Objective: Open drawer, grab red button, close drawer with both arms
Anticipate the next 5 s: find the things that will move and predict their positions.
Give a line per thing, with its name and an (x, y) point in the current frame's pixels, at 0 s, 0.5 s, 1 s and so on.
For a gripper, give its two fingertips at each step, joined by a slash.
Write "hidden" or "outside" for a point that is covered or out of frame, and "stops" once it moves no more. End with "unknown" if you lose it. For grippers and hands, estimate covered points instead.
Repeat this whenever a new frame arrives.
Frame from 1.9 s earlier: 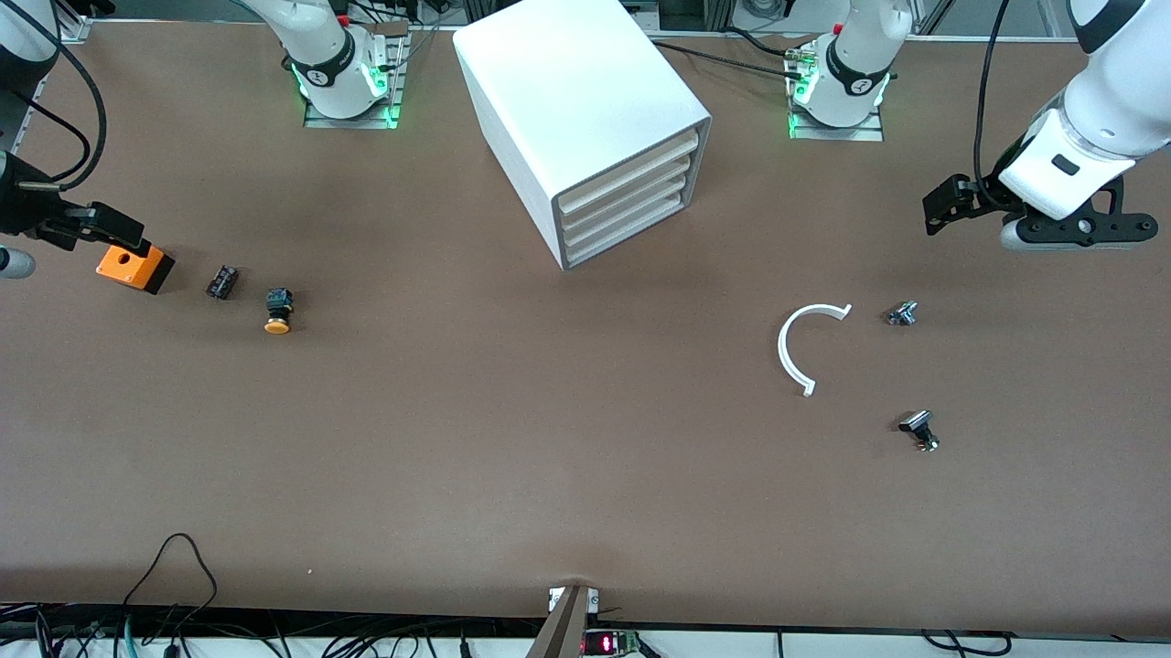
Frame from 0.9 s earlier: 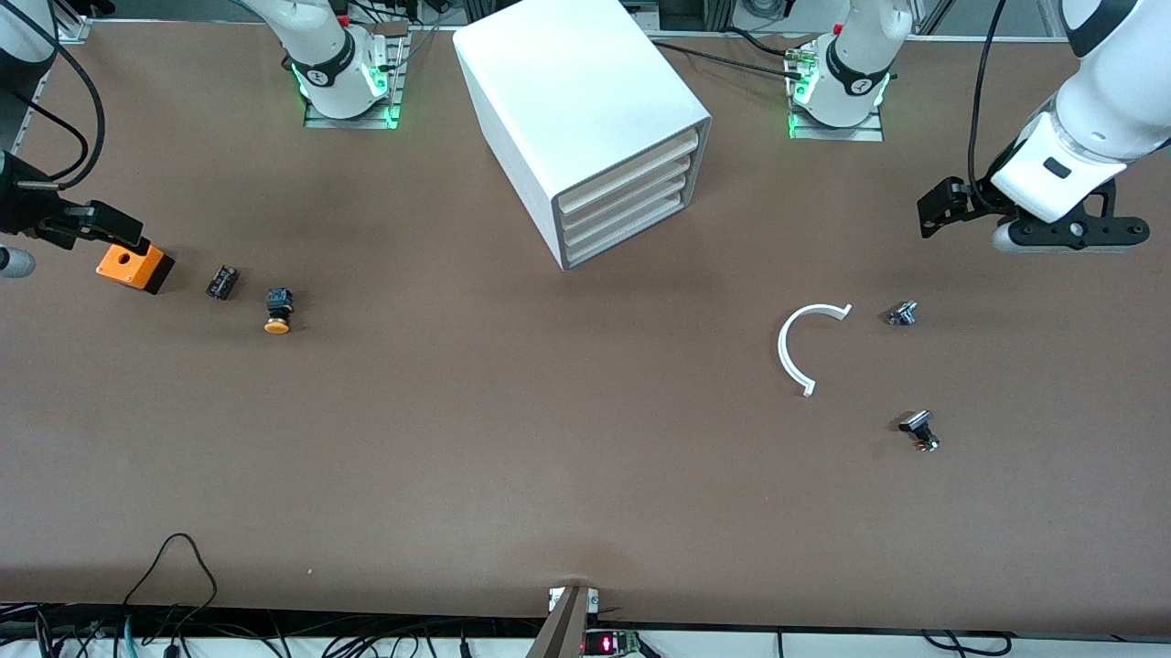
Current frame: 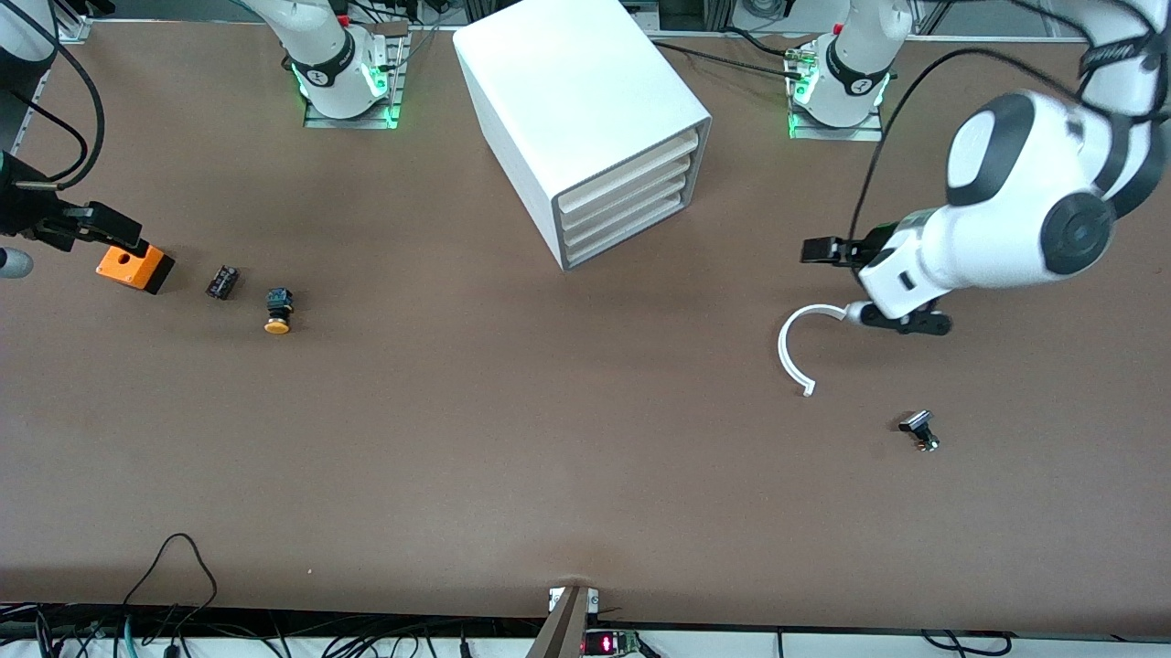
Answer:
white drawer: (602, 157) (602, 157) (602, 157) (602, 157) (620, 184) (640, 213) (656, 238) stops
red push button: hidden hidden hidden hidden (631, 218) (641, 233) (658, 260) stops
robot's left gripper: (801, 255)/(854, 263) (684, 222)/(720, 227) (649, 189)/(680, 195) (641, 173)/(664, 181) (650, 183)/(661, 188) (704, 254)/(710, 257) (711, 284)/(731, 291) (810, 318)/(851, 336) (929, 270)/(990, 292) (970, 244)/(1039, 258) (973, 243)/(1043, 257)
robot's right gripper: (74, 245)/(142, 251) (93, 248)/(162, 251) (104, 246)/(173, 248) (106, 248)/(174, 250) (150, 263)/(216, 261) (268, 290)/(330, 273) (442, 297)/(496, 252) (563, 303)/(597, 247) (634, 265)/(641, 211) (638, 283)/(635, 231) (642, 290)/(633, 241)

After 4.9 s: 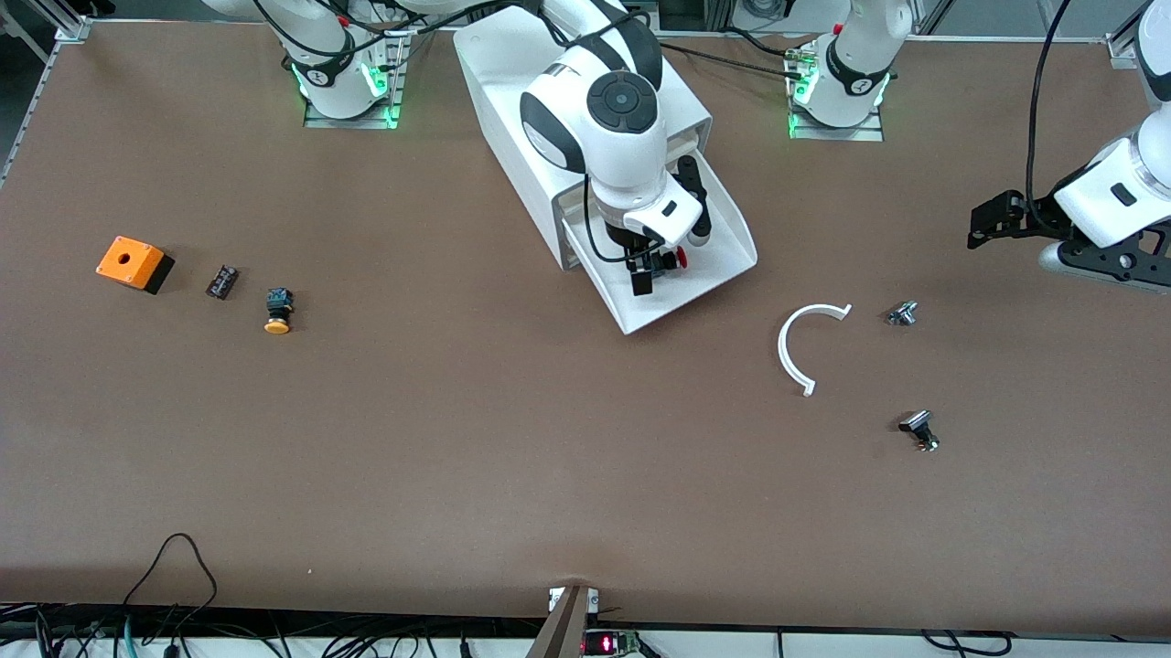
white drawer: (659, 241) (659, 241) (659, 241) (659, 241) (659, 241) (659, 241) (659, 241) (649, 227) (632, 203) (616, 179) (609, 168)
red push button: (661, 263) (661, 263) (664, 266) (665, 269) (653, 271) (522, 335) (381, 372) (340, 371) stops
robot's left gripper: (973, 242)/(1043, 257) (968, 245)/(1039, 254) (967, 246)/(1038, 255) (967, 246)/(1038, 255) (965, 249)/(1035, 258) (957, 257)/(1025, 267) (878, 290)/(940, 288) (742, 330)/(792, 317) (686, 313)/(730, 295) (632, 259)/(675, 239) (618, 235)/(660, 216)
robot's right gripper: (640, 290)/(632, 241) (648, 294)/(639, 247) (655, 294)/(646, 254) (657, 287)/(652, 267) (657, 279)/(654, 258) (509, 351)/(523, 329) (333, 373)/(353, 357) (331, 368)/(348, 354) (326, 370)/(345, 352) (304, 388)/(347, 353) (280, 396)/(335, 367)

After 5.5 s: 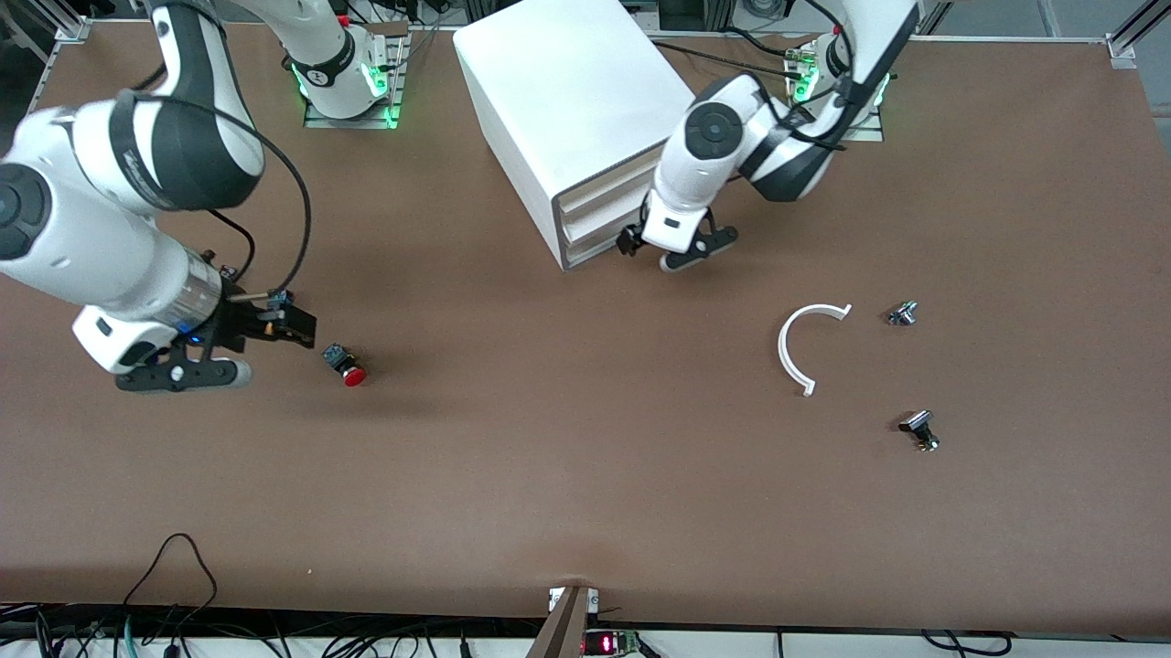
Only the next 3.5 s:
robot's left gripper: (632, 253)/(675, 233) (719, 316)/(769, 301) (833, 315)/(895, 315) (934, 281)/(1004, 295) (942, 265)/(1015, 280) (941, 270)/(1015, 286) (1015, 274)/(1096, 284) (1012, 268)/(1093, 279)
robot's right gripper: (240, 343)/(304, 340) (110, 296)/(179, 306) (72, 247)/(142, 260) (79, 245)/(150, 249) (83, 225)/(151, 230) stops

